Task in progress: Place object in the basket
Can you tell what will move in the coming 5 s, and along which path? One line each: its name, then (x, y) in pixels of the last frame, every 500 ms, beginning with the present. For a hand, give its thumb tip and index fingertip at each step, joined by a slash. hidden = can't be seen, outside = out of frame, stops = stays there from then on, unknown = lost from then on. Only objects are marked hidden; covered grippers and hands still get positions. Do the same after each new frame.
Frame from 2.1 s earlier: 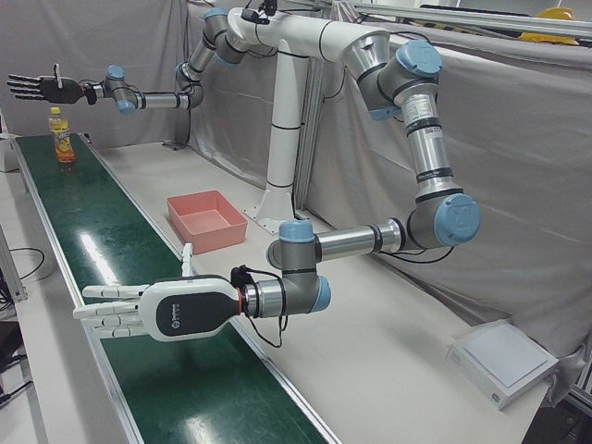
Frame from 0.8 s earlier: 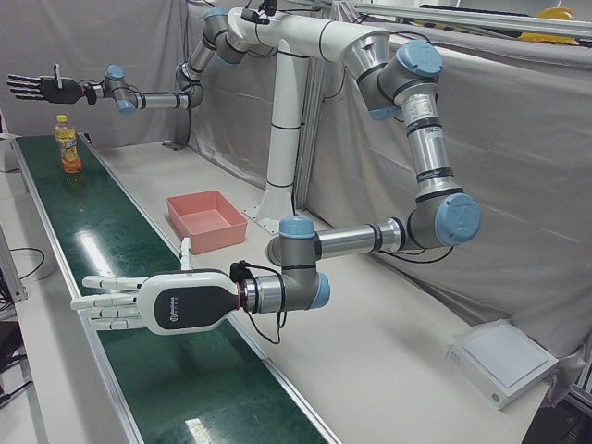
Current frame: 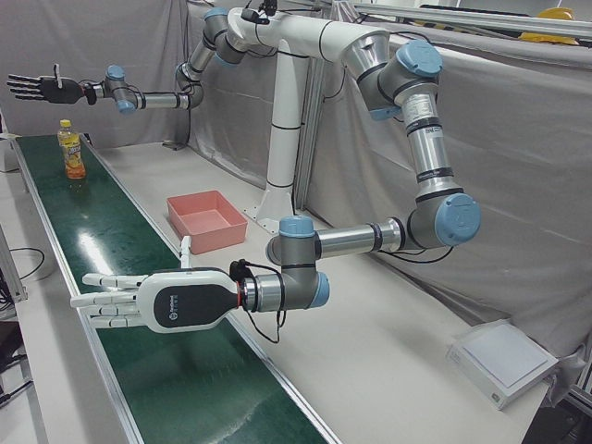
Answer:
orange drink bottle with yellow cap: (71, 151) (74, 155) (77, 159) (79, 164) (83, 168) (87, 173) (90, 178) (94, 183) (98, 189) (101, 195) (106, 202)
right robot hand: (187, 238)/(84, 279) (187, 238)/(84, 279) (186, 238)/(85, 279) (186, 238)/(85, 279) (185, 238)/(85, 279) (185, 238)/(85, 279) (185, 237)/(85, 279) (184, 237)/(84, 279) (183, 236)/(83, 277) (180, 234)/(80, 272) (168, 220)/(74, 252)

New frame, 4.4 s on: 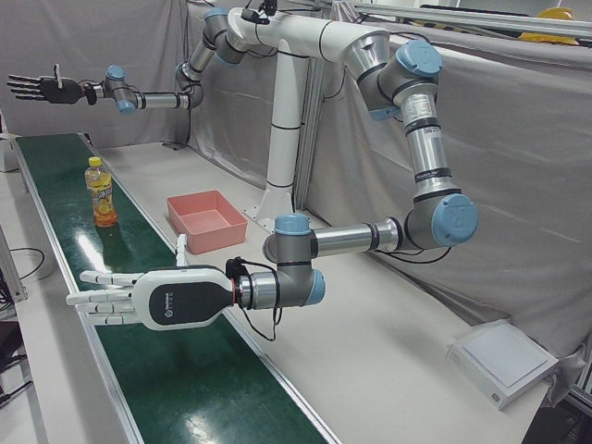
orange drink bottle with yellow cap: (101, 194) (105, 201) (109, 208) (114, 214) (114, 218) (123, 211) (140, 193) (157, 174) (173, 166) (187, 171) (200, 176)
right robot hand: (182, 236)/(81, 276) (170, 222)/(75, 255) (157, 208)/(69, 235) (145, 195)/(62, 215) (133, 197)/(77, 210) (135, 191)/(95, 199) (152, 175)/(117, 180) (169, 159)/(140, 162) (186, 151)/(155, 153) (203, 155)/(162, 158) (220, 159)/(169, 163)

